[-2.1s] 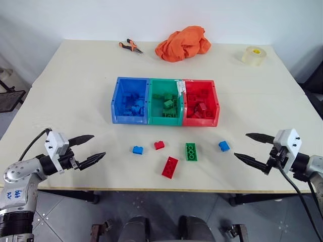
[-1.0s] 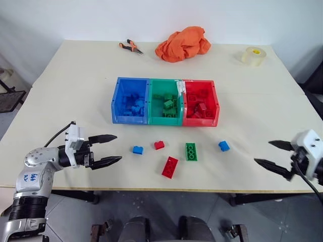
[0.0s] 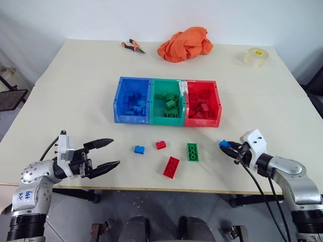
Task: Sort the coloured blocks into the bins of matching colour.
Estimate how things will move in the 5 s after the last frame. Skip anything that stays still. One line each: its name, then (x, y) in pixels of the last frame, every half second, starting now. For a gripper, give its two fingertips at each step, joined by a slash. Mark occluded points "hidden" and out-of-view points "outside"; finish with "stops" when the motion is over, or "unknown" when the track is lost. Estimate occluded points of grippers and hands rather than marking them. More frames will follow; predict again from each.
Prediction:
small blue block: (225, 145) (193, 135) (153, 124) (120, 114) (120, 114) (120, 114) (124, 114) (121, 114) stops
long green block: (193, 152) (191, 152) (188, 152) (187, 151) (188, 151) (188, 151) (190, 152) (184, 154) (178, 153) stops
small blue block: (140, 150) (137, 150) stops
left gripper: (114, 140)/(120, 162) (114, 139)/(122, 160) (115, 138)/(123, 159) (114, 137)/(123, 159) (107, 138)/(113, 160) (108, 135)/(113, 158) (112, 136)/(117, 158) stops
right gripper: (227, 142)/(220, 147) (199, 123)/(189, 132) (162, 101)/(151, 114) (145, 90)/(132, 106) (205, 125)/(197, 144) (231, 149)/(224, 169) (197, 136)/(194, 158) (185, 140)/(184, 158) (181, 147)/(180, 149) (190, 143)/(188, 151) (187, 140)/(186, 156)

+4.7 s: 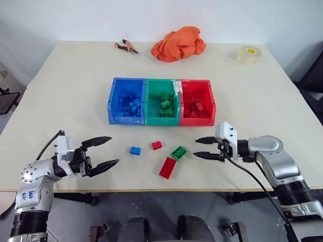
long green block: (179, 153) (178, 153) (174, 149) (175, 132) (162, 108) (160, 102) stops
long red block: (168, 168) (167, 168) (167, 168) (167, 168) (167, 168) (169, 168) (169, 168) (169, 168) (168, 170) (170, 160) (185, 122)
right gripper: (195, 141)/(193, 154) (182, 139)/(181, 158) (175, 141)/(174, 155) (178, 127)/(175, 138) (169, 94)/(162, 110) (191, 114)/(186, 134) (213, 135)/(210, 157) (192, 147)/(193, 171) (162, 155)/(171, 179) (159, 152)/(166, 169) (176, 118)/(174, 127)

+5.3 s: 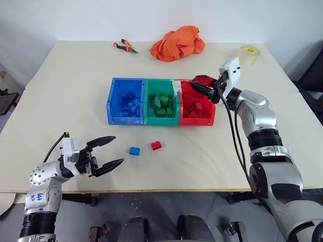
small blue block: (120, 114) (121, 114) (119, 115) (122, 114) (125, 113) (129, 113) (129, 113) (132, 112) (132, 112) (130, 112) (129, 113)
long green block: (157, 102) (158, 102) (156, 102) (159, 102) (162, 102) (166, 101) (165, 101) hidden hidden (166, 101) (165, 101)
long red block: (202, 83) (193, 104) (191, 106) (194, 106) (197, 106) (201, 106) (201, 106) (203, 107) (204, 107) (202, 107) (201, 107)
small red block: (156, 146) (157, 146) (155, 146) (158, 145) (160, 145) (163, 145) (161, 141) (186, 116) (204, 103) (207, 105) (208, 106)
small blue block: (135, 151) (135, 151) (134, 151) (136, 151) (138, 150) hidden (142, 149) hidden hidden (142, 149) (141, 149)
left gripper: (116, 137)/(124, 159) (116, 135)/(124, 157) (105, 142)/(114, 163) (109, 146)/(118, 169) (147, 131)/(158, 150) (158, 131)/(167, 149) (163, 134)/(169, 144) (190, 110)/(195, 118) (190, 104)/(196, 116) (160, 120)/(169, 138) (133, 131)/(142, 151)
right gripper: (195, 77)/(189, 83) (195, 87)/(183, 101) (226, 131)/(225, 153) (228, 133)/(227, 156) (221, 131)/(220, 156) (223, 135)/(221, 161) (225, 136)/(221, 161) (240, 121)/(230, 143) (244, 116)/(233, 137) (234, 123)/(230, 147) (229, 127)/(228, 152)

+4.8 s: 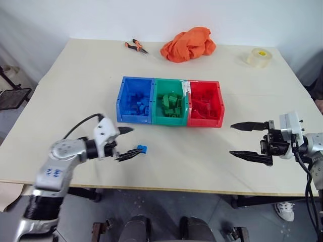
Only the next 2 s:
small blue block: (142, 149) (141, 149) (140, 149) (136, 130) (132, 111)
left gripper: (134, 130)/(143, 150) (131, 132)/(140, 153) (134, 133)/(142, 153) (134, 118)/(140, 134) (135, 104)/(139, 115)
right gripper: (230, 126)/(229, 152) (226, 128)/(227, 153) (224, 131)/(225, 156) (227, 122)/(224, 146) (230, 113)/(224, 136)

